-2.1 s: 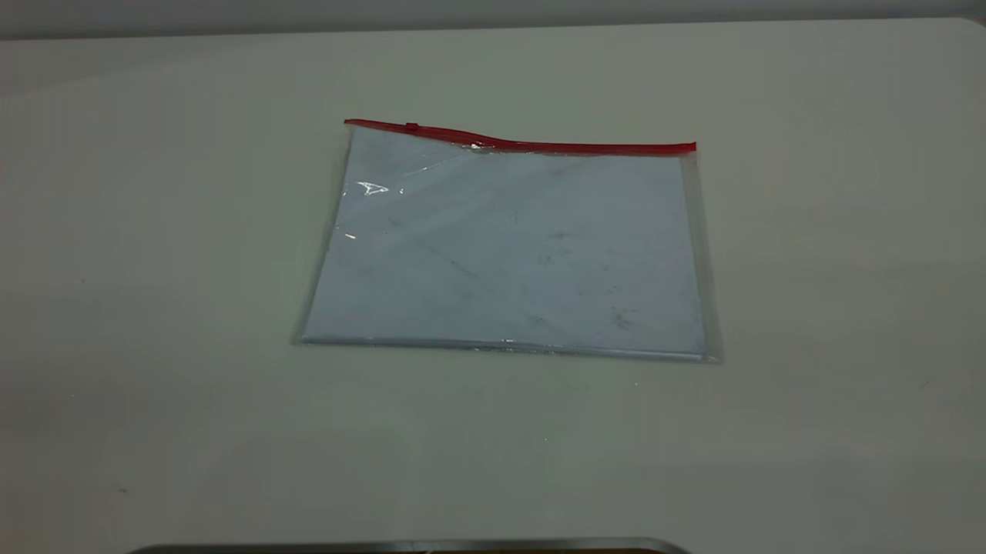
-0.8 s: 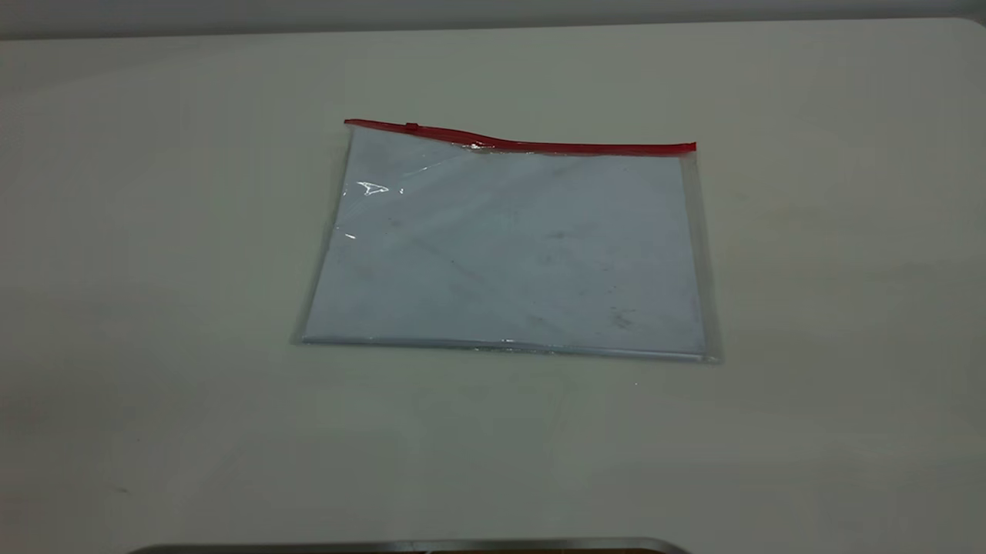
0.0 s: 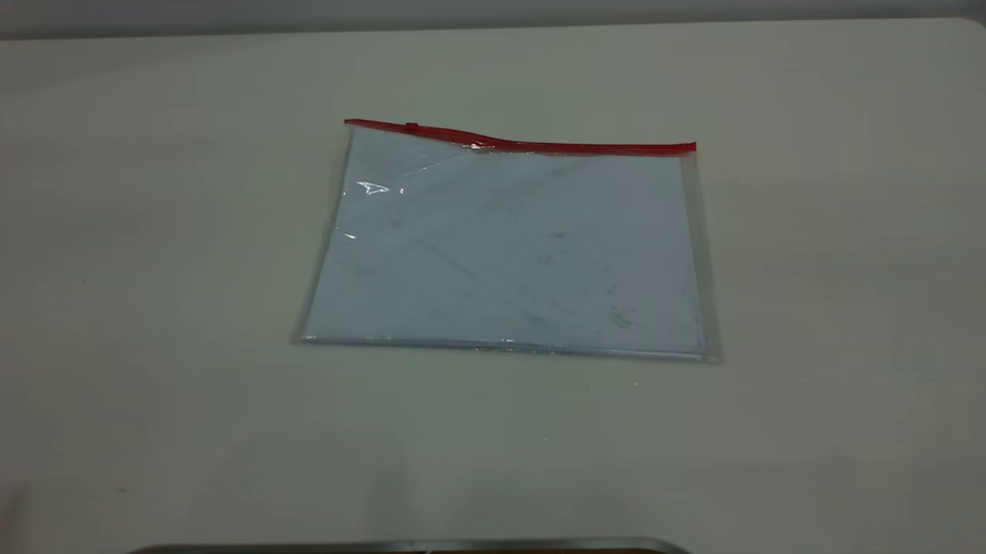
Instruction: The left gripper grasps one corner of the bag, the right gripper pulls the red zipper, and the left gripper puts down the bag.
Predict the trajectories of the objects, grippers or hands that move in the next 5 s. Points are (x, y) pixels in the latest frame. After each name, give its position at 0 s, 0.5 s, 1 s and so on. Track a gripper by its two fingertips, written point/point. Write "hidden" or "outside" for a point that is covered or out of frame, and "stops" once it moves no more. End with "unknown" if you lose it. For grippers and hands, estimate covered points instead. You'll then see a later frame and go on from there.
clear plastic bag with red zipper: (512, 245) (512, 245) (512, 245) (512, 245) (512, 245) (512, 244) (517, 249) (526, 260) (508, 305) (512, 338) (531, 347)
robot's left gripper: outside outside (95, 3)/outside (256, 106)/(304, 97) (321, 150)/(364, 144) (355, 170)/(398, 164) (402, 145)/(406, 145) (444, 121)/(444, 124) (426, 153)/(424, 156) (459, 169)/(457, 173) (493, 160)/(491, 164)
robot's right gripper: outside outside outside outside outside outside outside (878, 63)/(933, 56) (652, 101)/(684, 86) (525, 177)/(551, 156) (510, 159)/(537, 140)

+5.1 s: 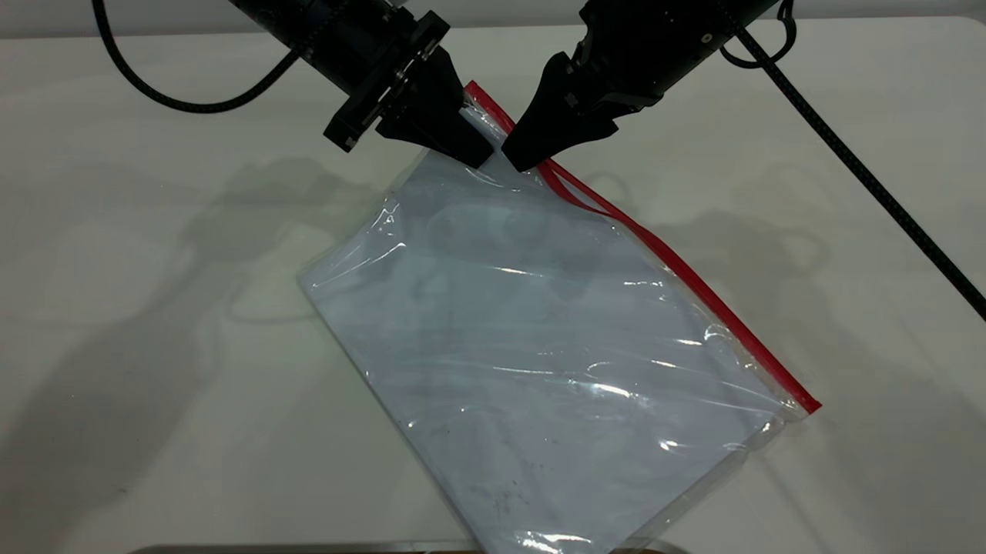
clear plastic bag with red zipper: (536, 348) (535, 345) (534, 343) (522, 321) (507, 294) (506, 289) (502, 289) (503, 302) stops
robot's left gripper: (497, 158)/(494, 162) (502, 156)/(500, 160) (504, 154)/(502, 158) (480, 126)/(478, 129) (438, 102)/(437, 105) (438, 101)/(436, 104) (436, 101)/(434, 107) (414, 82)/(423, 114) outside outside outside
robot's right gripper: (510, 159)/(537, 139) (519, 152)/(529, 145) (541, 167)/(544, 165) (600, 206)/(602, 203) (695, 258)/(697, 255) (774, 305)/(777, 302) (752, 297)/(766, 288) (678, 245)/(719, 219) outside outside outside

